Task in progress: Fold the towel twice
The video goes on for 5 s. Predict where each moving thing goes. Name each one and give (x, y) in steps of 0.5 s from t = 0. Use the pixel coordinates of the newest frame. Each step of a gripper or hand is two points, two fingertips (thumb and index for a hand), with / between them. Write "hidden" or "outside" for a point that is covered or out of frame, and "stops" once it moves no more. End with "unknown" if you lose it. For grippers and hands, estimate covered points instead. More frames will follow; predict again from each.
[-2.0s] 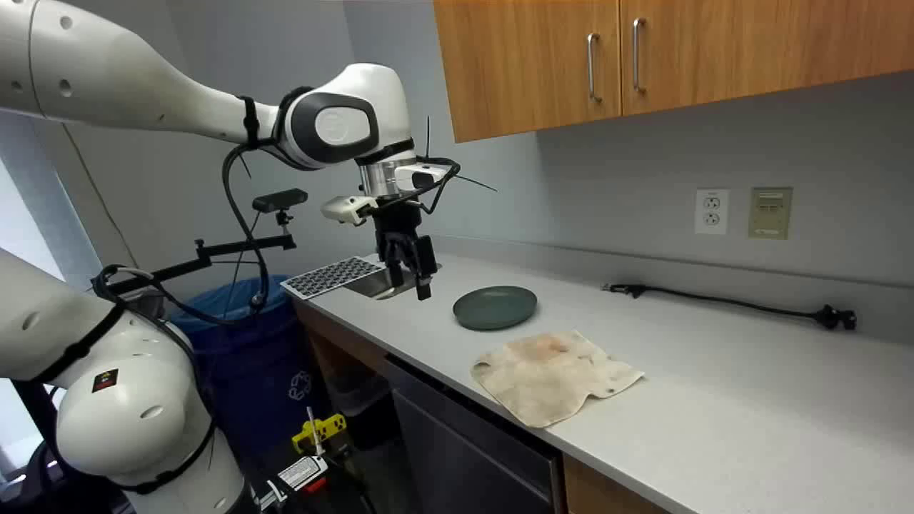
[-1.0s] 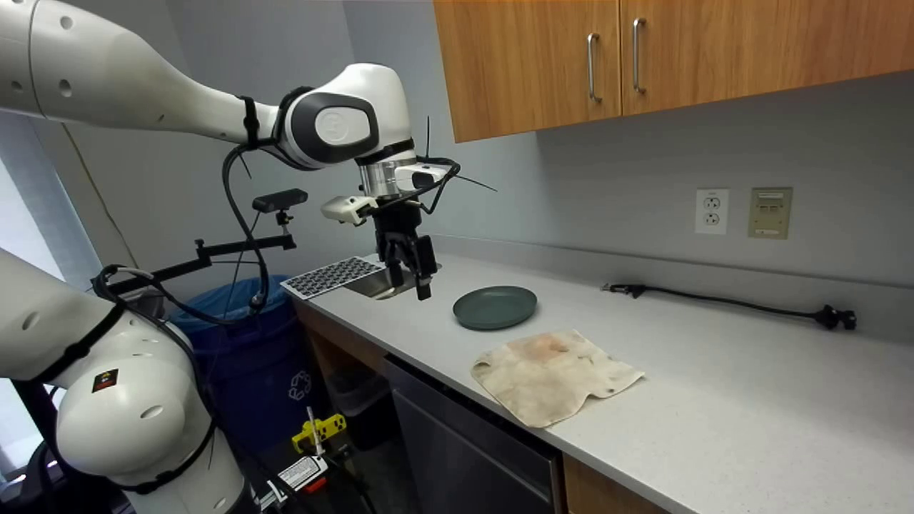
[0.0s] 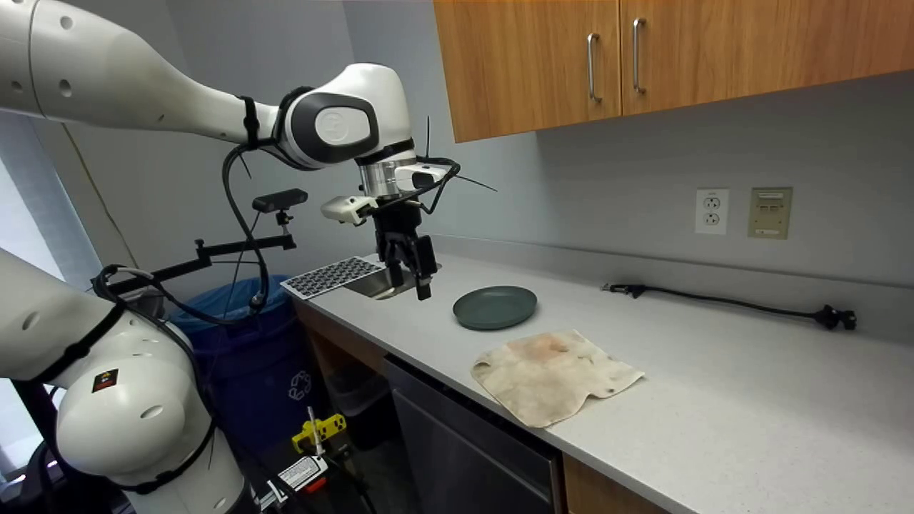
gripper: (425, 297)/(401, 287) (425, 297)/(401, 287) (425, 298)/(401, 287) (435, 306)/(408, 295) (457, 319)/(428, 309) (472, 322)/(441, 314) (484, 325)/(453, 315) (484, 327)/(453, 317) (484, 328)/(453, 318) (488, 343)/(457, 331) (496, 359)/(467, 345)

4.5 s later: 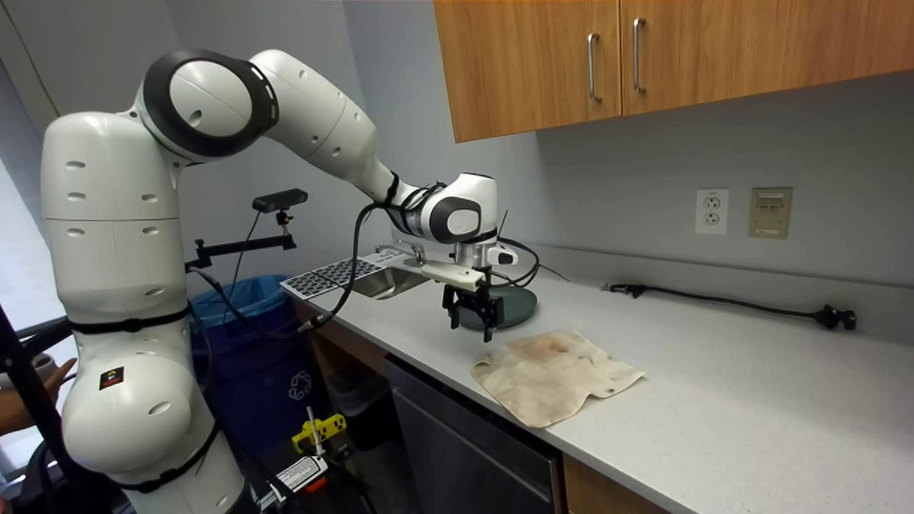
stained beige towel: (553, 376) (553, 376) (553, 376) (553, 376) (553, 376) (553, 376) (551, 376) (547, 376) (543, 376) (539, 376) (531, 377)
human hand: (50, 370)/(74, 360) (52, 374)/(75, 368) (55, 378)/(75, 375) (57, 381)/(76, 382) (56, 378)/(77, 375) (55, 375)/(78, 368) (51, 371)/(74, 364) (43, 368)/(64, 364) (34, 364)/(54, 364) (32, 364)/(53, 365) outside
gripper: (487, 341)/(457, 329) (496, 359)/(466, 345) (495, 360)/(467, 346) (493, 361)/(466, 347) (496, 367)/(470, 352) (497, 365)/(472, 350) (494, 365)/(471, 349) (486, 363)/(463, 348) (483, 362)/(467, 352) (479, 359)/(477, 357) (472, 360)/(471, 359)

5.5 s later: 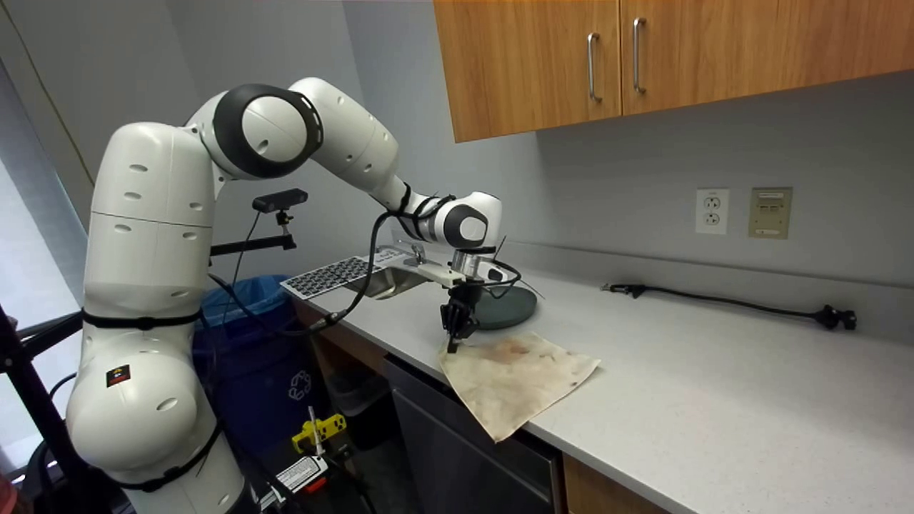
stained beige towel: (514, 380) (517, 380) (534, 378) (542, 379) stops
human hand: outside (39, 344)/(69, 343) (50, 361)/(74, 364) (57, 372)/(77, 375) (58, 371)/(77, 370) (55, 358)/(78, 354) (43, 356)/(71, 351) (30, 370)/(65, 364) (19, 390)/(59, 380) (20, 413)/(68, 402) outside
gripper: (452, 353)/(451, 352) (475, 340)/(474, 339) (531, 330)/(530, 330) (547, 347)/(547, 347) (558, 350)/(557, 350) (583, 341)/(572, 339) (581, 338)/(563, 335) (571, 347)/(554, 342) (567, 354)/(551, 351) stops

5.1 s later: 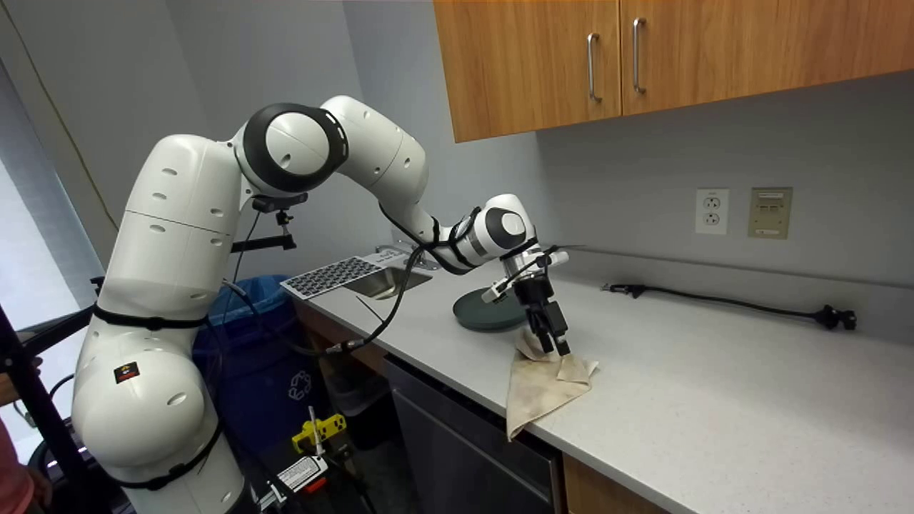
human hand: outside (36, 357)/(65, 350) (42, 369)/(72, 363) (39, 353)/(70, 343) (45, 362)/(74, 356) (50, 381)/(74, 380) (51, 384)/(75, 385) (57, 396)/(77, 400) (62, 403)/(80, 409) (66, 410)/(83, 418) (70, 415)/(86, 424)

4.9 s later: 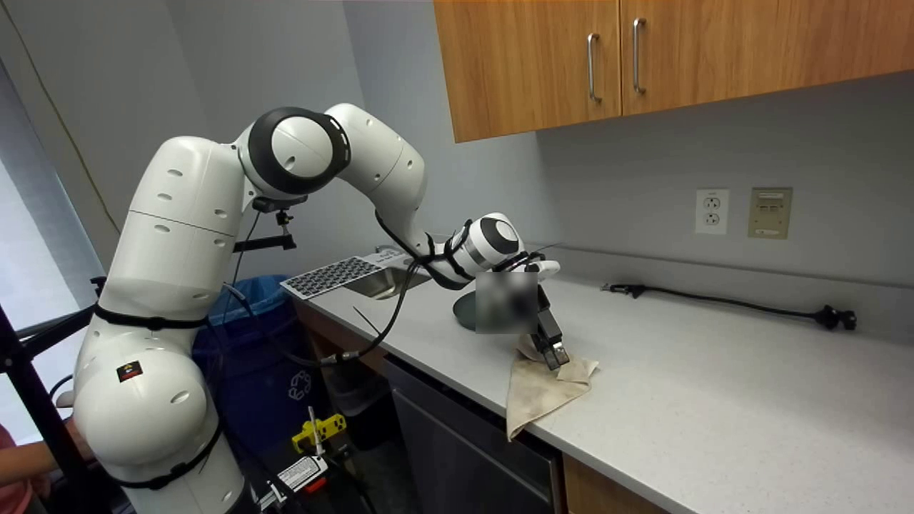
human hand: (70, 415)/(86, 425) (68, 407)/(84, 413) (50, 369)/(70, 362) (9, 333)/(30, 318) outside (7, 328)/(27, 316) outside outside outside outside outside
gripper: (565, 362)/(556, 367) (558, 362)/(550, 367) (558, 359)/(547, 364) (558, 357)/(542, 355) (555, 358)/(536, 354) (556, 359)/(538, 352) (554, 361)/(535, 354) (563, 344)/(544, 336) (552, 327)/(532, 320) (537, 346)/(516, 339) (534, 377)/(513, 368)

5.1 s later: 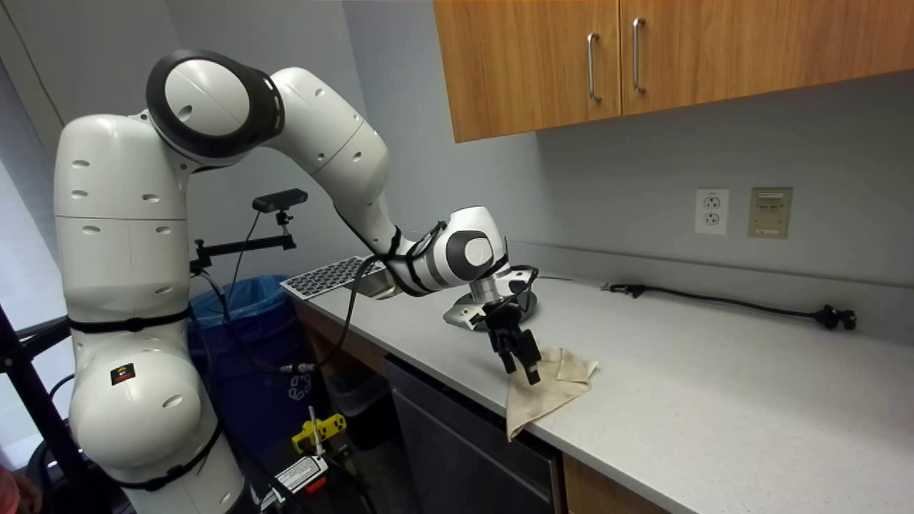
gripper: (535, 381)/(513, 372) (528, 394)/(505, 385) (527, 396)/(504, 387) (529, 396)/(504, 390) (518, 405)/(491, 401) (519, 419)/(489, 414) (527, 430)/(495, 423) (520, 434)/(506, 431) (519, 436)/(518, 436) (528, 439)/(527, 439) (547, 407)/(545, 408)

